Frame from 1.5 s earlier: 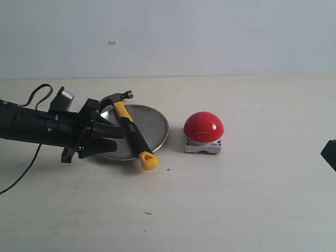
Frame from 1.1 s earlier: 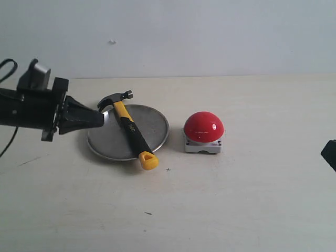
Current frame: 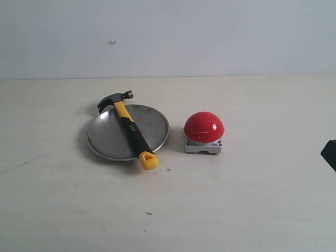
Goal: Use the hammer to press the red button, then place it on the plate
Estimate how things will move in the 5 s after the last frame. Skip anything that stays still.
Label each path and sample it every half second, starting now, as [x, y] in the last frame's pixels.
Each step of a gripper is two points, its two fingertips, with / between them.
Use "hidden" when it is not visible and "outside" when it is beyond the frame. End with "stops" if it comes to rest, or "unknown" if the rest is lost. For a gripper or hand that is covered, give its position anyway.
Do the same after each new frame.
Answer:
robot's right gripper: [325, 148]/[325, 148] [325, 148]/[325, 148] [326, 148]/[326, 148] [326, 148]/[326, 148] [326, 148]/[326, 148] [326, 148]/[326, 148] [326, 148]/[326, 148] outside outside outside outside

